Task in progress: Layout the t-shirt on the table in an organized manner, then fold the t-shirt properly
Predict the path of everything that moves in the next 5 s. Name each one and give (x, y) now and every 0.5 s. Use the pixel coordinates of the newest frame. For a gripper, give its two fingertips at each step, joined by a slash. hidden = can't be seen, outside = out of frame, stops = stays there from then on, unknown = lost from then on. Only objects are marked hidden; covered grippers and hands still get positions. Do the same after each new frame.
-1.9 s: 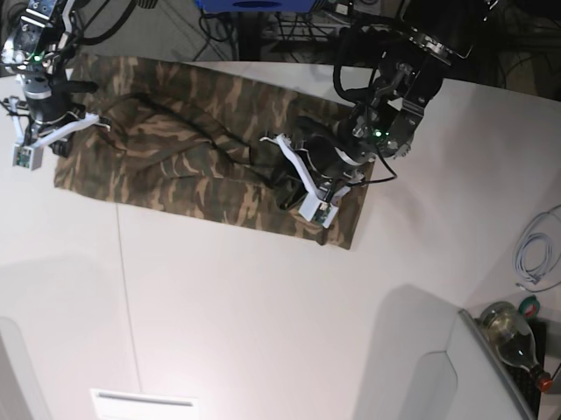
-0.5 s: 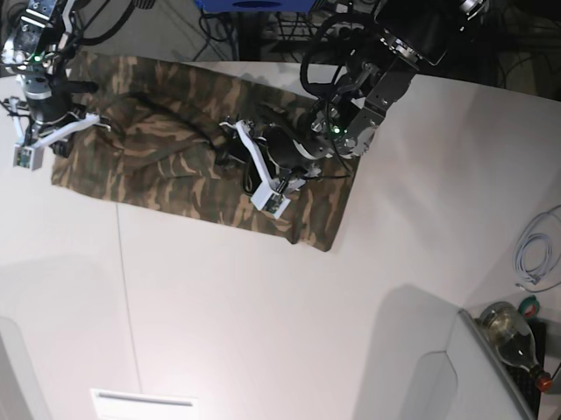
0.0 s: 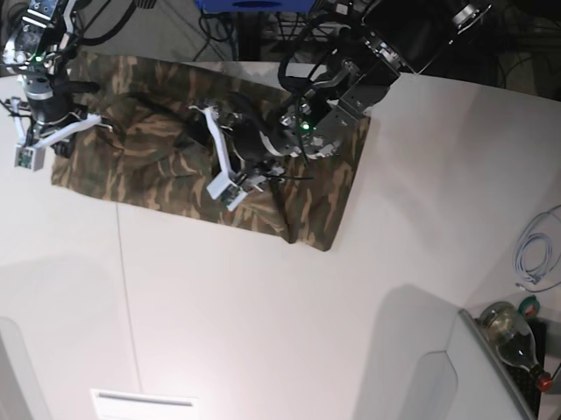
robot's left gripper: (215, 171)/(183, 147) (210, 170)/(178, 145) (266, 189)/(265, 189) (475, 196)/(475, 196) (497, 181)/(497, 181) (497, 178)/(497, 178) (497, 172)/(497, 172) (503, 174)/(502, 174) (502, 157)/(501, 157) (482, 176)/(482, 176) (400, 179)/(400, 178)
robot's right gripper: (63, 159)/(62, 159) (63, 159)/(63, 159) (111, 143)/(110, 143) (237, 125)/(208, 136) (245, 123)/(218, 132) (234, 109)/(233, 109) (241, 101)/(223, 107) (237, 191)/(235, 191) (206, 200)/(204, 200) (73, 212)/(62, 209) (44, 152)/(17, 131)

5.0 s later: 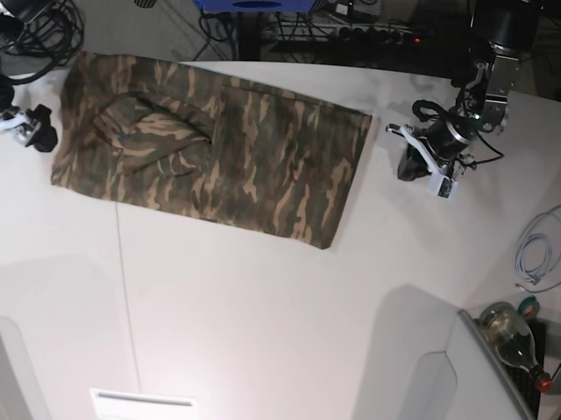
camouflage t-shirt: (207, 149) (207, 149) (192, 155) (177, 161) (168, 167) (186, 169) (203, 171) (210, 169) (217, 168) (228, 170) (236, 170)
robot's left gripper: (400, 179)/(400, 178) (374, 180)/(373, 180) (351, 171)/(351, 171) (304, 159)/(303, 159) (271, 165)/(270, 164) (266, 163)/(266, 163) (266, 163)/(265, 162) (276, 164)/(276, 163) (338, 176)/(338, 176) (449, 169)/(448, 168) (386, 157)/(386, 156)
robot's right gripper: (44, 152)/(17, 131) (89, 150)/(61, 135) (108, 139)/(90, 132) (85, 156)/(84, 155) (102, 177)/(100, 177) (161, 187)/(159, 187) (213, 186)/(210, 186) (231, 168)/(229, 168) (241, 164)/(214, 165) (276, 154)/(246, 160) (306, 171)/(275, 179)

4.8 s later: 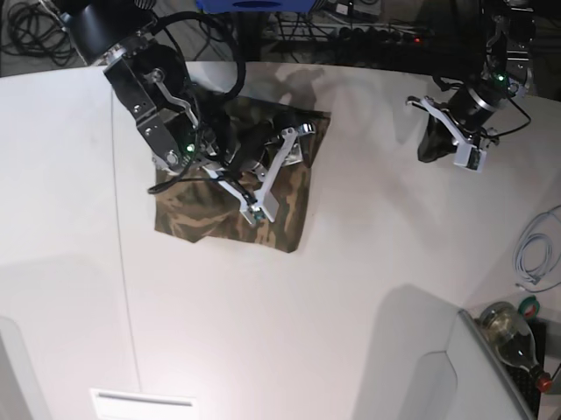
robot's left gripper: (424, 160)/(424, 160) (330, 154)/(330, 153) (338, 144)/(338, 144) (430, 169)/(430, 169) (437, 169)/(437, 169) (438, 169)/(437, 169) (437, 169)/(436, 169) (434, 168)/(434, 168) (436, 157)/(436, 157) (402, 171)/(402, 171) (328, 162)/(328, 162)
robot's right gripper: (303, 159)/(271, 167) (304, 178)/(272, 185) (285, 245)/(249, 253) (201, 188)/(199, 188) (188, 189)/(186, 189) (267, 217)/(265, 217) (250, 226)/(248, 226) (316, 227)/(271, 258) (317, 227)/(283, 253) (295, 238)/(293, 240) (297, 239)/(295, 241)

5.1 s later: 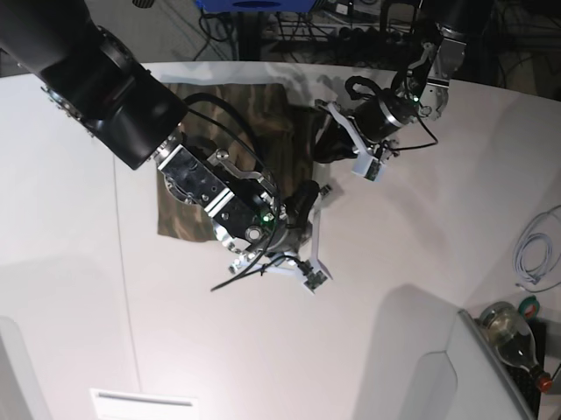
camouflage t-shirt: (234, 165) (236, 175) (238, 182) (237, 182) (235, 182) (239, 182) (244, 182) (245, 182) (249, 179) stops
robot's left gripper: (322, 159)/(322, 159) (307, 152)/(306, 152) (319, 153)/(319, 153) (462, 161)/(461, 161) (470, 163)/(469, 163) (469, 160)/(469, 160) (467, 161)/(467, 161) (338, 179)/(337, 178) (322, 164)/(322, 164) (333, 167)/(333, 167) (467, 189)/(467, 189)
robot's right gripper: (301, 244)/(299, 246) (303, 264)/(300, 266) (313, 255)/(287, 269) (304, 183)/(272, 202) (294, 132)/(264, 148) (281, 139)/(257, 151) (291, 153)/(288, 154) (293, 155)/(290, 156) (320, 167)/(317, 168) (304, 159)/(301, 160) (305, 193)/(278, 204)

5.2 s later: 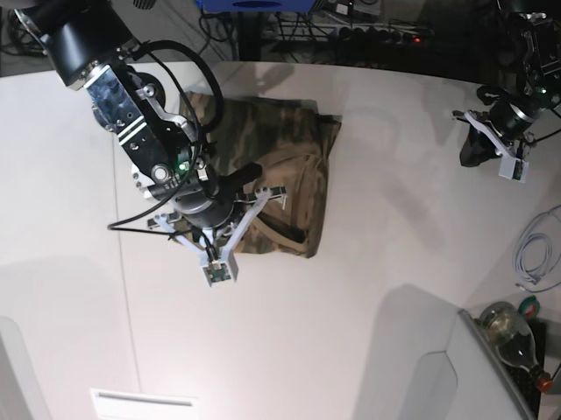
camouflage t-shirt: (252, 178) (252, 178) (242, 176) (247, 167) (256, 156) (261, 148) (253, 150) (248, 152) stops
robot's left gripper: (465, 165)/(465, 165) (402, 217)/(363, 210) (319, 199)/(286, 196) (293, 194)/(279, 193) (297, 195)/(295, 194) (295, 203)/(294, 201) (244, 212)/(243, 209) (244, 209)/(243, 207) stops
robot's right gripper: (240, 241)/(240, 241) (220, 196)/(218, 197) (197, 187)/(195, 188) (138, 195)/(136, 195) (138, 192)/(136, 192) (103, 202)/(101, 202) (180, 167)/(178, 167) (205, 124)/(203, 124) (193, 116)/(191, 117) (233, 138)/(231, 138) (228, 137)/(227, 138)

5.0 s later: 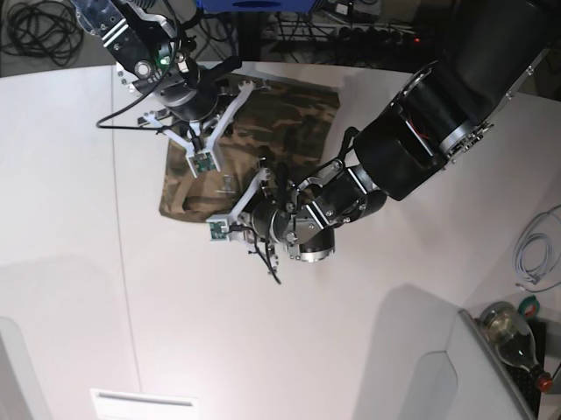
robot's left gripper: (245, 207)/(244, 204) (252, 209)/(251, 206) (260, 241)/(258, 206) (283, 300)/(270, 275) (289, 131)/(289, 131) (303, 117)/(303, 117) (357, 103)/(357, 103) (355, 3)/(355, 2) outside outside outside
robot's right gripper: (228, 137)/(227, 138) (224, 131)/(223, 131) (224, 131)/(223, 131) (226, 146)/(224, 146) (219, 132)/(218, 133) (198, 124)/(196, 125) (148, 94)/(147, 94) outside outside outside outside/(144, 0)

